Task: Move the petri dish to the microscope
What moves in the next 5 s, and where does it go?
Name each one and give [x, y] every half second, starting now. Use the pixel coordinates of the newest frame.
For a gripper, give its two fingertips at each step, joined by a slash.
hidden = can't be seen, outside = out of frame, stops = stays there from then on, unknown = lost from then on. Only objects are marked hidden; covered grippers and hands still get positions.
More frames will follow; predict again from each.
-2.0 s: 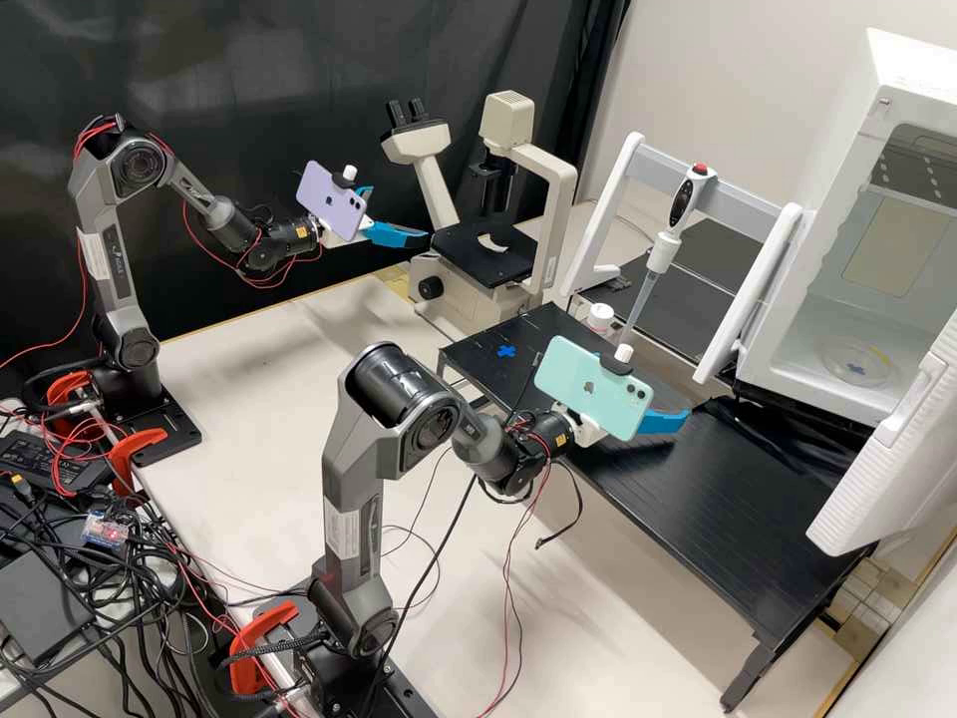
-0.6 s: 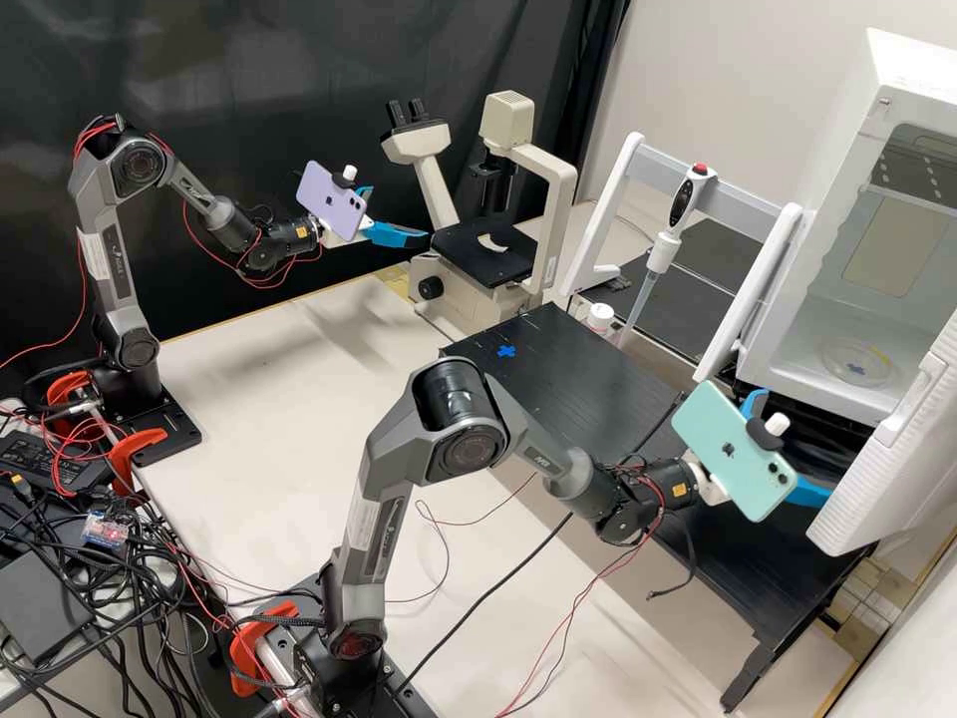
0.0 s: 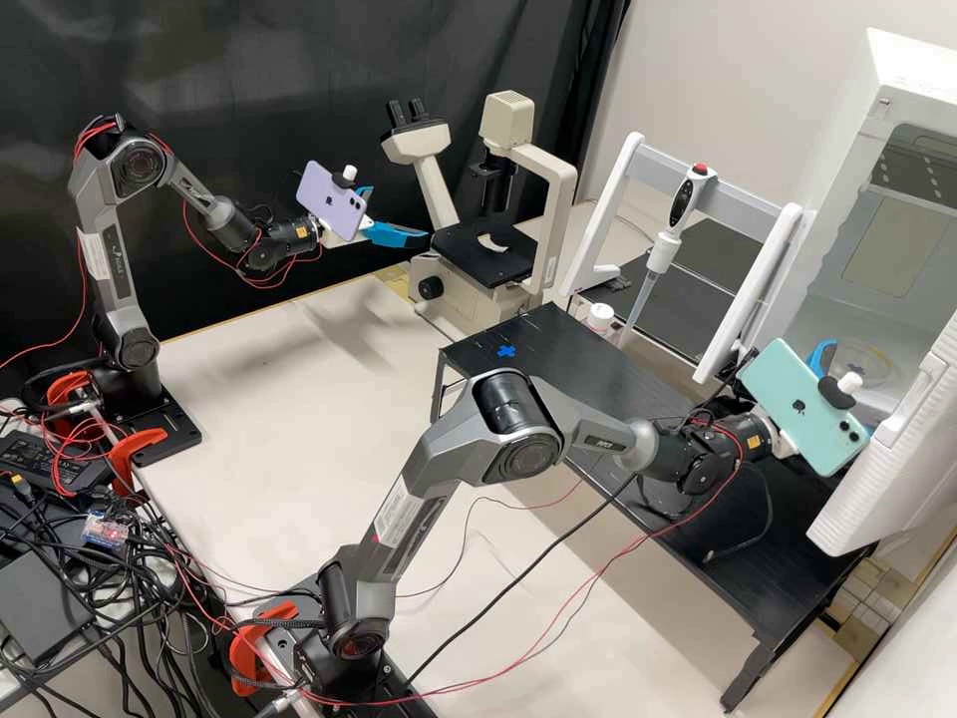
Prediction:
robot's right gripper: [909, 445]/[832, 357] [920, 379]/[835, 301] [904, 399]/[821, 330] [905, 404]/[819, 342] [917, 385]/[828, 326] [908, 393]/[821, 334] [898, 383]/[839, 348] [898, 385]/[838, 350] [891, 391]/[831, 356] [906, 409]/[813, 354] [936, 424]/[838, 364]

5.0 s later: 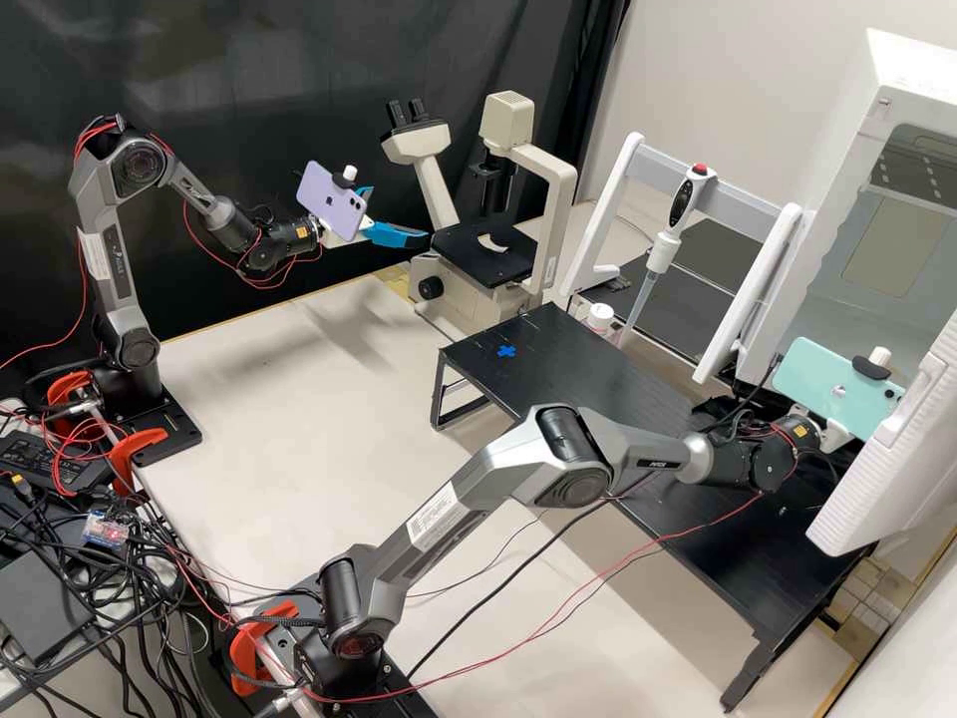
clear petri dish: [855, 361] hidden hidden hidden hidden hidden hidden [855, 361] [852, 359] [807, 345] [709, 316]
robot's right gripper: [936, 424]/[838, 364] [951, 408]/[848, 351] [944, 411]/[848, 351] [929, 398]/[867, 360] [929, 398]/[867, 360] [927, 401]/[865, 362] [924, 403]/[862, 363] [919, 403]/[859, 362] [914, 399]/[850, 357] [861, 390]/[798, 350] [766, 368]/[704, 330]

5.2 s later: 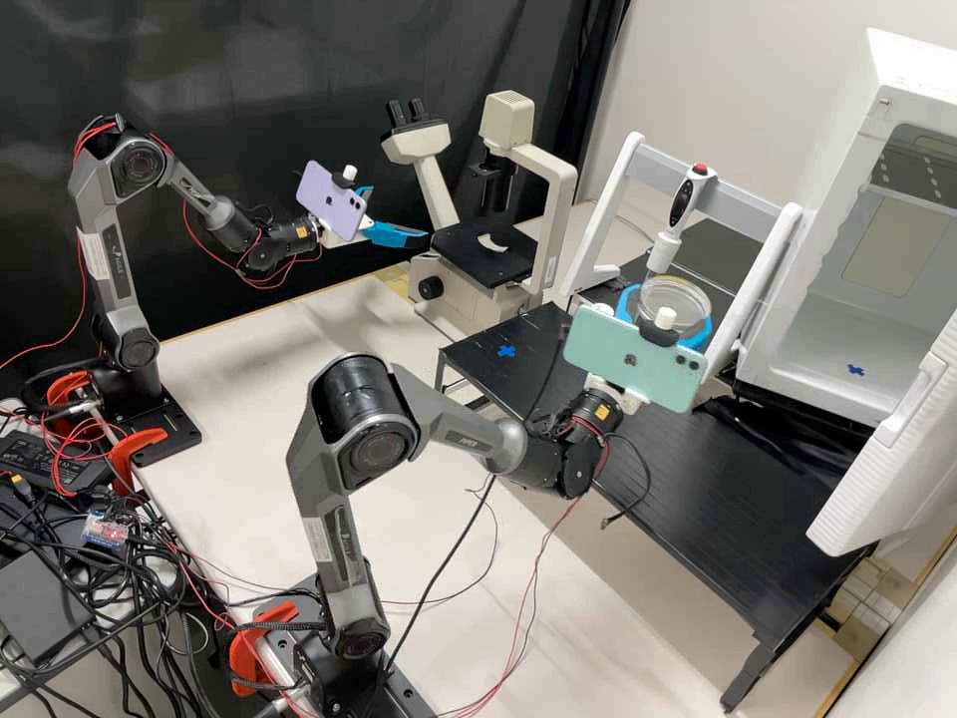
clear petri dish: [670, 305] [571, 259] [508, 239] hidden hidden hidden hidden hidden hidden [492, 239] [492, 239]
robot's right gripper: [716, 334]/[652, 301] [598, 263]/[535, 245] [544, 245]/[486, 235] [514, 241]/[458, 236] [518, 257]/[466, 251] [520, 254]/[469, 245] [524, 247]/[474, 240] [534, 257]/[456, 247] [534, 268]/[455, 255] [517, 240]/[424, 238] [652, 352]/[563, 291]

